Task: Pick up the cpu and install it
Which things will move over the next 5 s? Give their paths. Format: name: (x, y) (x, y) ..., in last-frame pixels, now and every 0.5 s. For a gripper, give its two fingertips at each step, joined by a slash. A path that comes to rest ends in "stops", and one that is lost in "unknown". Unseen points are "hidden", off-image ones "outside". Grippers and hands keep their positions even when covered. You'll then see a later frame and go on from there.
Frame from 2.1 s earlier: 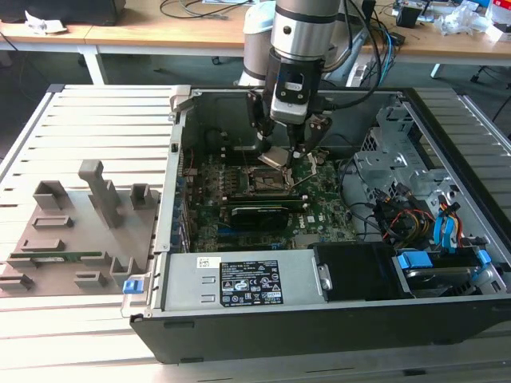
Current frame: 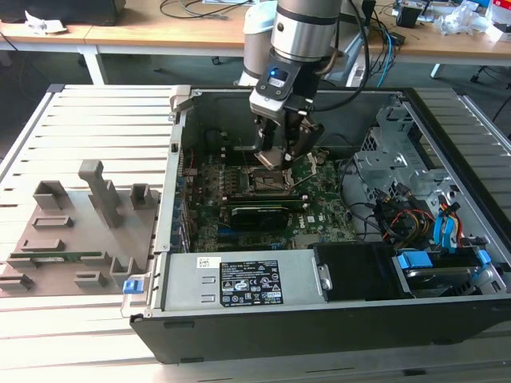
gripper: (282, 173)/(266, 158) (280, 173)/(266, 158) (277, 171)/(265, 154) (276, 170)/(266, 153) (284, 170)/(273, 153) (282, 170)/(274, 153) (280, 170)/(275, 152) (279, 169)/(275, 152) (279, 170)/(275, 153) (278, 175)/(275, 157) (278, 177)/(274, 159)

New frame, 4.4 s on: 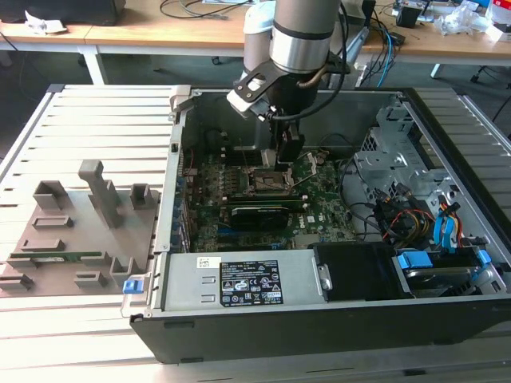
silver square CPU: (275, 160) (274, 162) (274, 165) (273, 165) (272, 165) (271, 167) (270, 169) (270, 171) (269, 175) stops
gripper: (278, 174)/(275, 156) (278, 176)/(274, 159) (277, 181)/(273, 163) (275, 179)/(272, 162) (275, 181)/(271, 165) (274, 182)/(270, 165) (273, 182)/(269, 166) (272, 187)/(269, 170) (270, 191)/(267, 174) stops

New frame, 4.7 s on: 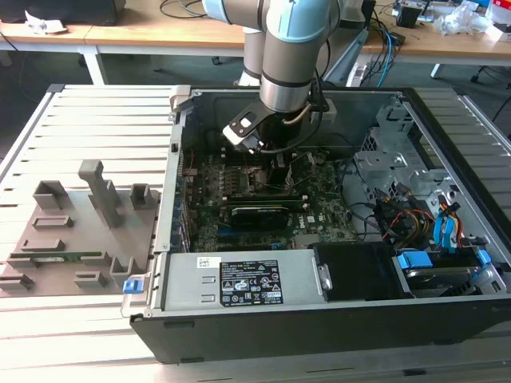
gripper: (269, 194)/(267, 178) (269, 194)/(267, 178) (269, 194)/(267, 177) (270, 194)/(267, 177) (270, 195)/(267, 176) (270, 194)/(266, 175) (270, 193)/(266, 175) (270, 192)/(267, 173) (271, 179)/(268, 166) (271, 159)/(271, 159) (272, 149)/(272, 149)

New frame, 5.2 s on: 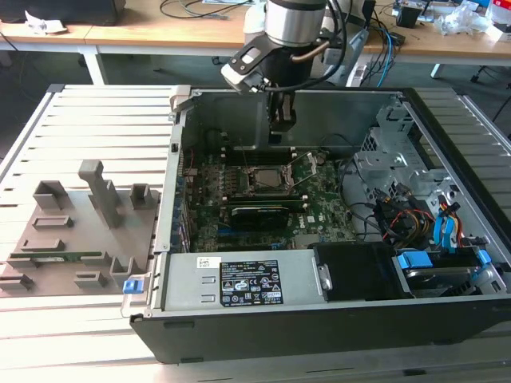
metal CPU socket retention frame: (303, 169) (303, 169) (303, 169) (303, 169) (303, 169) (302, 169) (300, 168) (298, 168) (295, 168) (287, 168) (280, 169)
gripper: (273, 146)/(273, 146) (273, 143)/(273, 143) (273, 143)/(273, 143) (274, 143)/(274, 143) (308, 144)/(308, 144) (328, 153)/(328, 152) (326, 160)/(326, 160) (322, 168)/(322, 167) (307, 169)/(307, 168) (291, 169)/(291, 169) (275, 171)/(275, 171)

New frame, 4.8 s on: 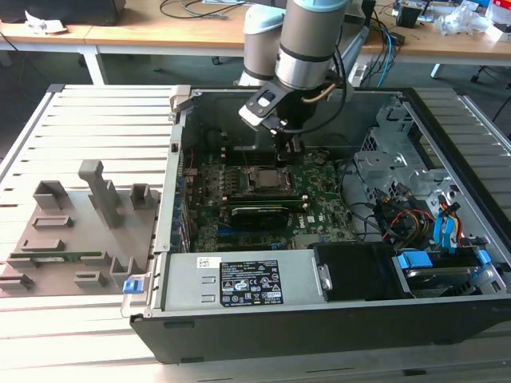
metal CPU socket retention frame: (282, 168) (278, 170) (275, 172) (271, 175) stops
gripper: (279, 170)/(279, 170) (267, 172)/(267, 172) (261, 179)/(261, 179) (257, 182)/(257, 182) (262, 182)/(262, 182) (271, 178)/(271, 178) (274, 165)/(274, 165) stops

